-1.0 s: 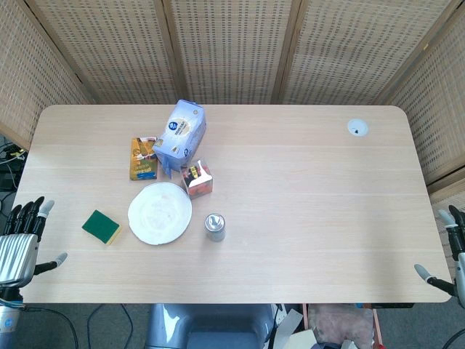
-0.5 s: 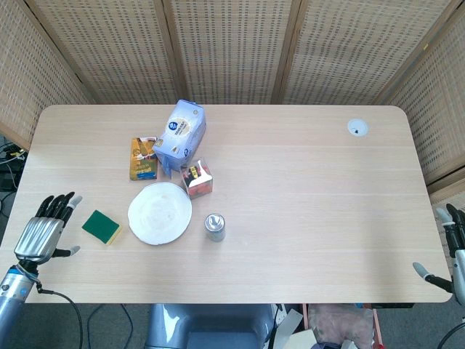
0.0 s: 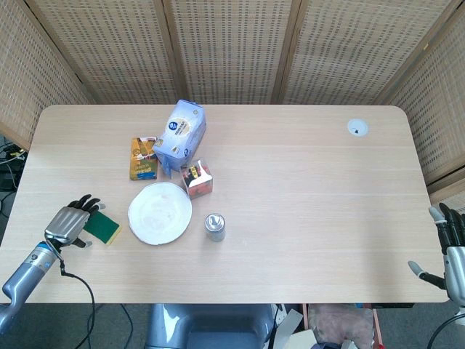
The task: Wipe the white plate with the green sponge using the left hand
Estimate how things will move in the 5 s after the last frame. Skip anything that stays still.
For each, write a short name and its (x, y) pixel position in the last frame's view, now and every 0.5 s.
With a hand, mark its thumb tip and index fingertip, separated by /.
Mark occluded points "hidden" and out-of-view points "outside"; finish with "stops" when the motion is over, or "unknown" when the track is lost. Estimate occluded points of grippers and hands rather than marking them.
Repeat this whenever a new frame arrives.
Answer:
green and yellow sponge: (102, 227) (102, 228) (105, 227) (128, 211) (163, 205) (166, 210) (163, 205) (159, 207) (163, 204) (167, 204) (170, 201)
left robot hand: (91, 244)/(104, 206) (97, 245)/(110, 211) (102, 242)/(114, 211) (125, 227)/(136, 196) (161, 219)/(171, 189) (164, 223)/(175, 194) (161, 218)/(172, 189) (158, 220)/(168, 191) (161, 217)/(172, 188) (166, 217)/(176, 189) (169, 215)/(177, 187)
right robot hand: (409, 262)/(430, 208) (408, 262)/(428, 208) (409, 262)/(430, 208) (413, 260)/(437, 205) (423, 255)/(450, 201) (426, 255)/(456, 201) (426, 255)/(457, 202) (424, 254)/(453, 201) (425, 255)/(455, 201) (423, 255)/(452, 201) (422, 256)/(450, 201)

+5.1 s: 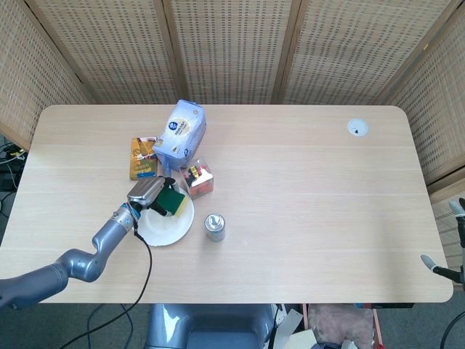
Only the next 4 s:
green and yellow sponge: (170, 201) (169, 208) (168, 201) (164, 199) (164, 198) (124, 187) (89, 193) (95, 192) (95, 192)
left robot hand: (170, 214)/(177, 186) (170, 220)/(175, 193) (168, 214)/(173, 187) (165, 212)/(170, 185) (166, 212)/(171, 185) (125, 201)/(131, 173) (93, 206)/(91, 175) (92, 211)/(81, 165) (61, 220)/(36, 167)
right robot hand: (422, 256)/(450, 201) (422, 255)/(450, 201) (424, 256)/(452, 202) (422, 256)/(450, 202) (421, 257)/(449, 202) (419, 260)/(445, 204) (415, 261)/(440, 205) (415, 262)/(442, 207) (418, 258)/(447, 204)

